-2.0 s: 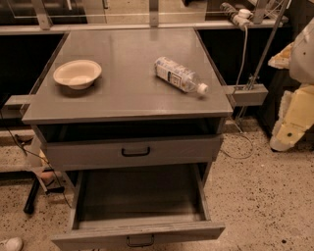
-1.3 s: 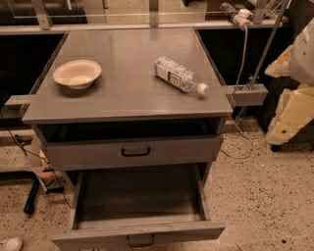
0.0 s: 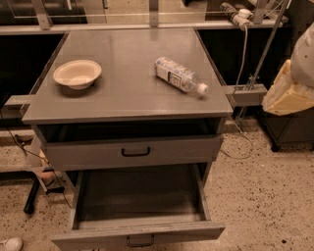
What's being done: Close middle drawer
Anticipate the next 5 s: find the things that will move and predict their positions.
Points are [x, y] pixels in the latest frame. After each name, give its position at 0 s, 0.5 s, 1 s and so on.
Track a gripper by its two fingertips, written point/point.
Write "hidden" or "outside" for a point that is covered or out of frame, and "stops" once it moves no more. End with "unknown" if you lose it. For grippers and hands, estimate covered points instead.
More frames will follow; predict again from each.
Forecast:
robot gripper: [263, 103]/[265, 109] [266, 151]/[269, 158] [261, 202]/[263, 209] [254, 236]/[257, 242] [244, 249]/[247, 249] outside outside outside outside [181, 249]/[183, 249] [176, 241]/[178, 246]

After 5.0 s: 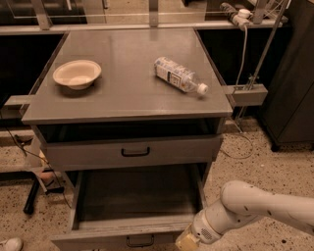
gray drawer with black handle: [139, 205] [139, 205] [139, 205] [139, 205] [139, 205] [139, 202] [138, 192] [138, 186] [138, 183] [138, 181] [138, 179]
robot gripper: [176, 241]/[178, 246] [175, 242]/[177, 246] [175, 241]/[177, 245] [175, 239]/[177, 244] [175, 239]/[177, 244] [178, 234]/[175, 245] [188, 219]/[171, 249] [186, 223]/[171, 249] [182, 230]/[173, 249] [176, 237]/[176, 245] [173, 232]/[175, 237]

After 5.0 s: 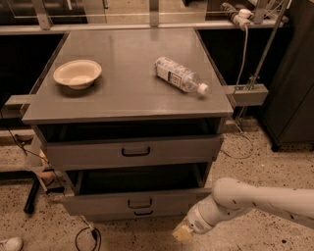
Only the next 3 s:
gray drawer with black handle: [138, 179] [138, 179] [138, 178] [138, 178] [138, 177] [138, 173] [137, 169]
robot gripper: [173, 232]/[175, 237] [171, 218]/[173, 222] [168, 206]/[170, 210] [167, 201]/[169, 205] [167, 201]/[169, 205] [173, 193]/[166, 212] [179, 185]/[164, 219]

